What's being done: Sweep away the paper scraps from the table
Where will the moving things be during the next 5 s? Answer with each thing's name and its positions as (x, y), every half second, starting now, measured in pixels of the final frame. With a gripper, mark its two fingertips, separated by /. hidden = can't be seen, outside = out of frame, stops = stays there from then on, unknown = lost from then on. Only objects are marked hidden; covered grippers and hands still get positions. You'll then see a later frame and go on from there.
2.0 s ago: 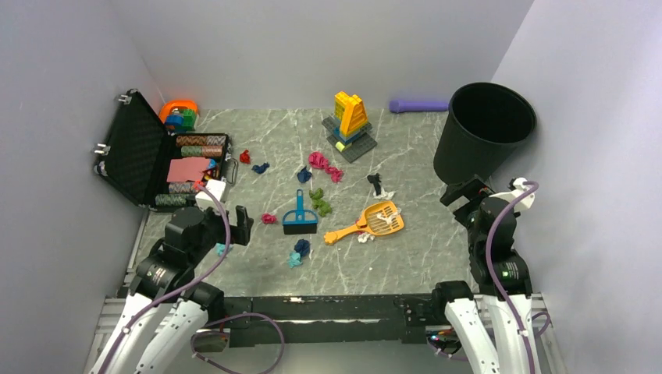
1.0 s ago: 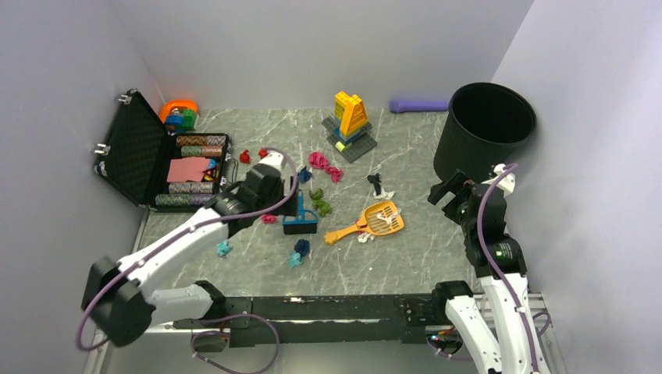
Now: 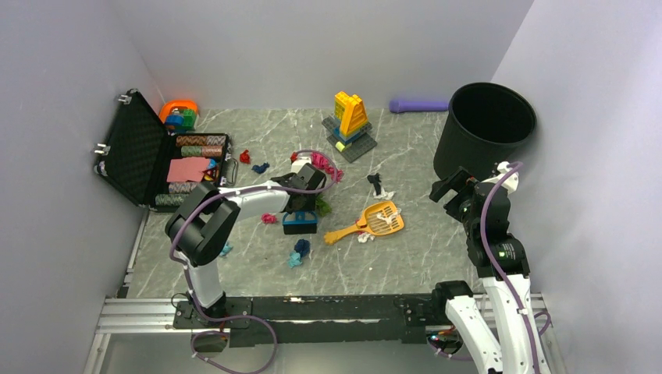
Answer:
blue hand brush: (300, 215) (297, 218) (308, 219) (334, 223) (342, 222) (348, 220) (350, 220) (382, 211) (423, 190) (430, 191) (430, 191)
robot's left gripper: (294, 204)/(307, 204) (297, 206)/(300, 206) (317, 201)/(320, 202) (346, 211)/(348, 214) (357, 212)/(358, 216) (360, 212)/(361, 215) (360, 212)/(361, 216) (339, 198)/(352, 225) (342, 211)/(352, 230) (347, 223)/(353, 237) (351, 234)/(352, 235)
robot's right gripper: (436, 184)/(462, 201) (428, 185)/(453, 201) (391, 189)/(412, 197) (366, 199)/(381, 202) (359, 205)/(371, 208) (359, 210)/(363, 211) (361, 212)/(362, 212) (389, 207)/(390, 207) (430, 190)/(431, 191) (435, 191)/(436, 191) (435, 191)/(437, 191)

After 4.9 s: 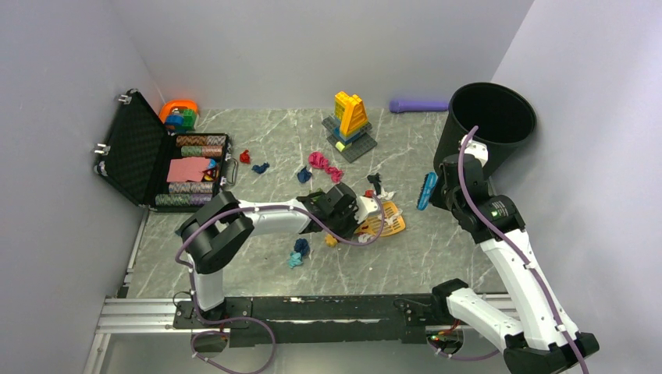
blue hand brush: (430, 191) (432, 191) (386, 200) (318, 219) (249, 224) (206, 226) (198, 233) (221, 228) (282, 202) (238, 230) (268, 213)
orange slotted scoop: (372, 222) (365, 208) (304, 186) (244, 171) (214, 155) (202, 146) (194, 150) (194, 157) (196, 158) (191, 156) (195, 160)
small pink paper scrap: hidden hidden (269, 218) (269, 218) (269, 218) (269, 218) hidden hidden hidden (284, 213) (288, 211)
navy paper scrap: hidden hidden hidden (186, 229) (186, 229) (186, 229) (186, 229) (201, 223) (253, 216) (252, 221) hidden
light blue paper scrap: hidden (222, 247) (222, 247) (222, 247) (222, 247) (222, 247) (222, 247) (224, 247) (237, 248) (241, 244) (272, 218)
white paper scrap: (391, 217) (382, 201) (316, 170) hidden hidden hidden hidden hidden hidden hidden hidden
robot's left gripper: (351, 233)/(352, 235) (346, 225)/(346, 227) (304, 200)/(306, 201) (228, 191)/(231, 190) (211, 174)/(214, 173) (198, 165)/(201, 164) (188, 175)/(191, 174) (191, 182)/(194, 181) (193, 181)/(196, 180) (188, 180)/(191, 179) (192, 184)/(195, 183)
robot's right gripper: (435, 191)/(437, 191) (438, 190)/(439, 191) (403, 194)/(404, 194) (328, 212)/(329, 212) (264, 220)/(265, 220) (215, 218)/(216, 218) (203, 226)/(204, 226) (233, 224)/(234, 225) (295, 193)/(296, 193) (241, 224)/(242, 224) (279, 205)/(280, 205)

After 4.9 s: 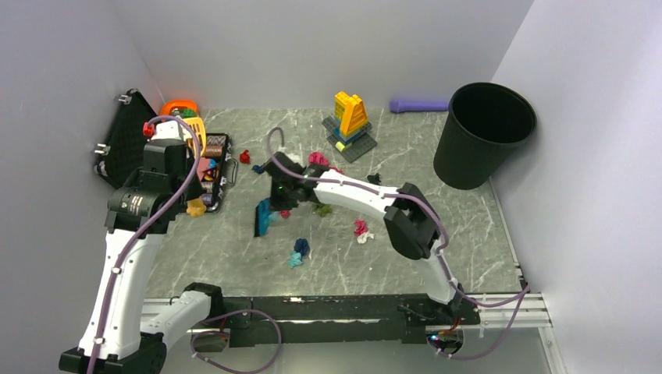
blue hand brush: (265, 216) (296, 189) (265, 168) (254, 157) (293, 168) (295, 153) (277, 171) (307, 171) (285, 216) (294, 253) (322, 213)
orange slotted scoop: (193, 159) (204, 168) (213, 177) (214, 181) (214, 183) (215, 182) (225, 187) (228, 188) stops
red paper scrap: (245, 157) (245, 157) (245, 157) hidden (265, 160) (272, 165) hidden hidden hidden (327, 167) hidden
small pink paper scrap: (284, 213) (313, 198) (319, 195) (319, 195) (319, 195) (319, 195) (319, 195) (319, 195) hidden hidden hidden
navy paper scrap: (260, 167) (260, 167) (260, 167) (260, 167) (292, 179) (305, 181) (305, 181) (313, 182) hidden (317, 183) hidden
navy paper scrap: hidden (304, 175) (304, 175) (304, 175) (304, 175) (304, 175) (304, 175) hidden hidden (326, 178) hidden
light blue paper scrap: (295, 259) (295, 259) (295, 259) (295, 259) (295, 259) (295, 259) (295, 259) (295, 259) (295, 259) hidden (344, 216)
light blue paper scrap: (267, 219) (312, 210) (322, 208) (322, 208) (322, 208) (322, 208) (322, 208) (322, 208) (322, 208) hidden hidden
green paper scrap: (322, 207) (334, 205) (336, 205) (336, 205) (336, 205) (336, 205) (336, 205) (336, 205) (336, 205) hidden hidden
robot's left gripper: (192, 183)/(195, 182) (202, 190)/(205, 189) (213, 199)/(215, 199) (213, 203)/(215, 203) (213, 205)/(215, 204) (213, 204)/(215, 203) (222, 209)/(224, 208) stops
robot's right gripper: (272, 209)/(273, 209) (317, 187)/(318, 187) (273, 157)/(274, 158) (261, 151)/(262, 152) (301, 164)/(302, 165) (309, 151)/(310, 152) (287, 168)/(288, 169) (339, 156)/(340, 156) (294, 208)/(295, 207) (296, 245)/(296, 244) (331, 207)/(332, 206)

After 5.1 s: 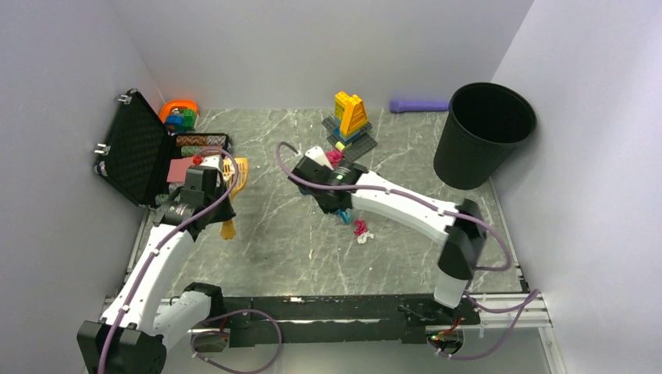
blue hand brush: (329, 202) (361, 196) (365, 191) (399, 185) (385, 179) (360, 180) (364, 183) (333, 189) (333, 197) (347, 176) (406, 169)
orange slotted scoop: (233, 191) (270, 211) (289, 228) (293, 238) (296, 238) (296, 239) (300, 232) (306, 227) (310, 225) (315, 220) (337, 197)
navy paper scrap: hidden (326, 178) (326, 178) (326, 178) (326, 178) (326, 178) (326, 178) hidden hidden (329, 211) (346, 190)
navy paper scrap: hidden (334, 209) (334, 209) (334, 209) (334, 209) (334, 209) (334, 209) (328, 215) (321, 222) (326, 219) (345, 196)
light blue paper scrap: (344, 216) (345, 218) (345, 218) (345, 218) (345, 218) (345, 218) (345, 218) (341, 223) (346, 238) stops
light blue paper scrap: hidden (326, 205) (326, 205) (326, 205) (326, 205) (326, 205) (326, 205) (326, 206) hidden (330, 210) (348, 186)
green paper scrap: hidden (327, 191) (327, 191) (327, 191) (327, 191) (327, 191) (327, 191) hidden hidden hidden (294, 212)
green paper scrap: hidden (342, 201) (342, 201) (342, 201) (342, 201) (342, 201) (342, 202) (336, 211) (330, 217) (337, 209) (361, 188)
black paper scrap: hidden hidden hidden (374, 183) (362, 185) (339, 188) (340, 189) (341, 201) (330, 216) hidden hidden
white paper scrap: hidden hidden hidden (385, 194) (373, 196) (353, 201) (357, 202) (350, 208) (342, 226) stops
white paper scrap: (235, 174) (277, 197) (297, 213) (303, 223) (305, 224) (306, 226) (310, 219) (316, 216) hidden hidden hidden
robot's left gripper: (229, 211)/(231, 211) (262, 229)/(264, 230) (274, 242)/(276, 243) (276, 251)/(278, 252) (279, 251)/(281, 252) (279, 251)/(281, 253) (283, 242)/(285, 243) (289, 238)/(291, 239) (293, 237)/(295, 238) (298, 234)/(300, 235) (315, 213)/(317, 214)
robot's right gripper: (335, 202)/(336, 201) (367, 189)/(369, 189) (369, 187)/(370, 187) (405, 177)/(406, 177) (382, 176)/(383, 175) (364, 171)/(365, 171) (361, 177)/(362, 176) (331, 187)/(332, 186) (330, 192)/(331, 192) (350, 170)/(350, 170) (415, 158)/(417, 158)

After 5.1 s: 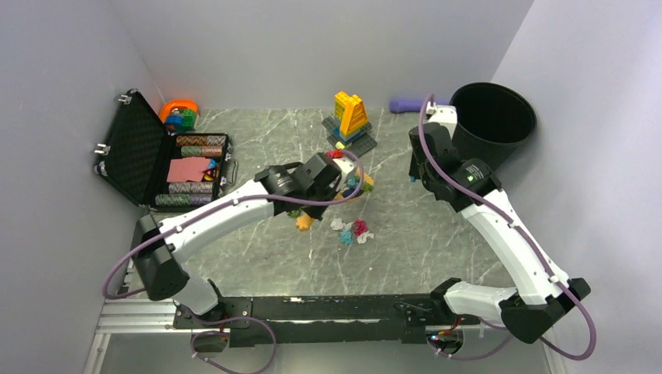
blue hand brush: (416, 168) (438, 181) hidden hidden (453, 118) (452, 118) hidden (426, 128) (401, 138) (412, 129) (436, 118)
orange slotted scoop: (340, 193) (373, 172) (373, 175) (354, 195) (333, 203) (332, 202) (331, 202) (331, 202) (331, 202) (333, 194) (346, 166)
black bin: (483, 134) (483, 134) (483, 134) (482, 134) (476, 133) (469, 128) (457, 129) (440, 139) (416, 147) (410, 149) (410, 149)
navy paper scrap: (350, 186) (385, 166) (383, 168) (368, 188) hidden hidden hidden hidden hidden hidden hidden
navy paper scrap: (349, 192) (384, 172) (382, 176) (363, 195) (344, 203) (342, 200) (341, 199) (341, 199) (342, 199) (345, 190) (358, 163)
light blue paper scrap: (352, 182) (387, 159) (385, 164) (369, 186) (348, 193) (347, 192) (346, 192) (346, 192) (346, 191) (347, 183) (357, 151)
green paper scrap: (365, 185) (398, 164) (397, 168) (376, 189) (355, 191) (354, 190) (353, 190) (353, 190) (353, 189) (355, 182) (371, 156)
robot's left gripper: (321, 209)/(322, 210) (354, 186)/(355, 188) (355, 186)/(357, 187) (333, 208)/(335, 210) (314, 218)/(315, 219) (314, 215)/(316, 217) (313, 215)/(315, 216) (313, 214)/(314, 216) (313, 214)/(314, 216) (313, 210)/(315, 211) (321, 182)/(324, 183)
robot's right gripper: (420, 161)/(422, 161) (447, 177)/(448, 178) (477, 130)/(478, 131) (486, 102)/(487, 102) (457, 105)/(458, 106) (458, 112)/(459, 112) (455, 126)/(456, 127) (432, 127)/(433, 127) (403, 140)/(404, 141) (422, 124)/(423, 124) (455, 128)/(456, 128)

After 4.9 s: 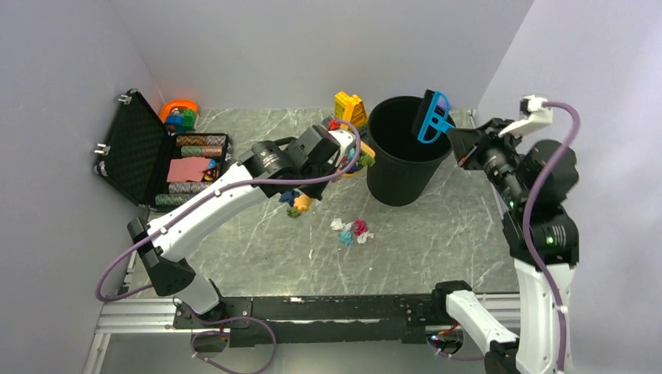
blue hand brush: (433, 118) (457, 120) (475, 121) (474, 122) (472, 122) (444, 131) (379, 157) (347, 193) (378, 188) (364, 177) hidden
orange slotted scoop: (341, 170) (382, 136) (408, 121) (411, 135) (414, 124) (369, 128) (268, 137) (256, 185) (261, 189) (265, 192) (261, 212)
black bin: (410, 149) (410, 149) (410, 149) (408, 148) (408, 148) (408, 148) (408, 148) (409, 147) (417, 145) (426, 142) (427, 142)
navy paper scrap: hidden (393, 126) (406, 101) (397, 131) hidden hidden hidden hidden hidden hidden hidden
navy paper scrap: (354, 166) (391, 136) (411, 112) (400, 139) hidden hidden hidden hidden hidden hidden hidden
light blue paper scrap: (353, 155) (393, 122) (411, 103) (397, 130) hidden hidden hidden hidden hidden hidden hidden
green paper scrap: (366, 159) (407, 128) (422, 101) hidden hidden hidden hidden hidden hidden hidden hidden
robot's left gripper: (320, 187)/(322, 188) (357, 155)/(359, 157) (392, 143)/(393, 143) (399, 156)/(400, 154) (403, 147)/(404, 145) (375, 143)/(376, 143) (260, 172)/(263, 173) (248, 205)/(251, 205) (253, 209)/(256, 209) (257, 210)/(259, 210) (255, 230)/(257, 230)
robot's right gripper: (450, 128)/(452, 128) (470, 135)/(472, 136) (487, 139)/(488, 140) (486, 140)/(487, 140) (486, 141)/(488, 141) (467, 141)/(469, 141) (395, 158)/(395, 157) (356, 187)/(358, 187) (385, 180)/(387, 180) (370, 177)/(372, 177) (335, 153)/(336, 152)

